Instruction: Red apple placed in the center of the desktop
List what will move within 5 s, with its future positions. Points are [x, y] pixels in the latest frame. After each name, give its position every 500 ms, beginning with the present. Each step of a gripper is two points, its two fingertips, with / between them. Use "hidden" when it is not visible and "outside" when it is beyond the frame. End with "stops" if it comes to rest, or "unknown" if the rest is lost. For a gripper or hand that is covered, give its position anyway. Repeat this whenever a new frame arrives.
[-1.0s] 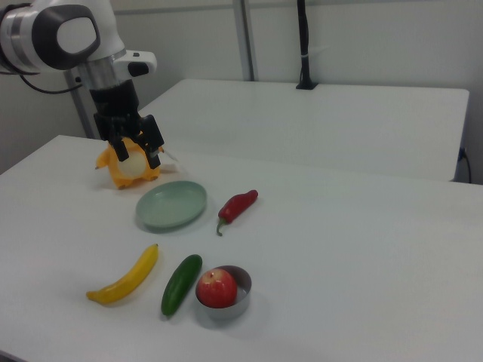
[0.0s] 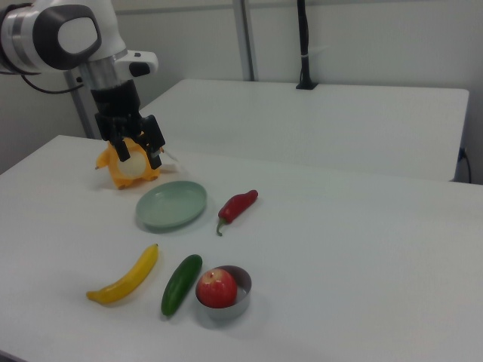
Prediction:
red apple: [217, 289] [217, 289] [217, 289] [217, 289] [217, 289] [217, 289] [217, 289] [218, 290] [218, 290] [217, 289] [213, 261]
gripper: [156, 168]/[128, 161] [168, 171]/[138, 164] [198, 176]/[163, 170] [222, 215]/[184, 207] [226, 241]/[189, 232] [226, 243]/[189, 234] [233, 265]/[197, 256] [233, 283]/[197, 274] [234, 289]/[203, 281] [232, 288]/[205, 281] [228, 264]/[200, 257]

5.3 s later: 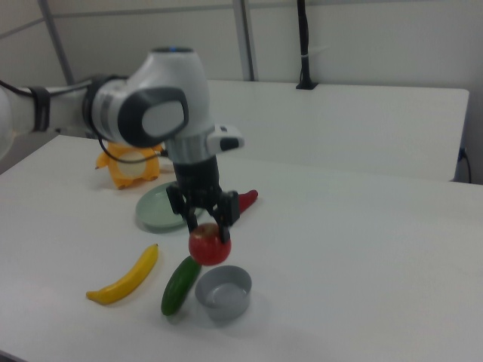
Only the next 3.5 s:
red apple: [210, 244] [202, 216] [198, 210] [195, 204] [198, 218] [200, 227] stops
gripper: [225, 239]/[196, 233] [217, 210]/[188, 206] [202, 193]/[177, 189] [204, 199]/[183, 194] [208, 216]/[186, 211] [212, 226]/[189, 220] [213, 216]/[185, 209] [196, 192]/[167, 186]

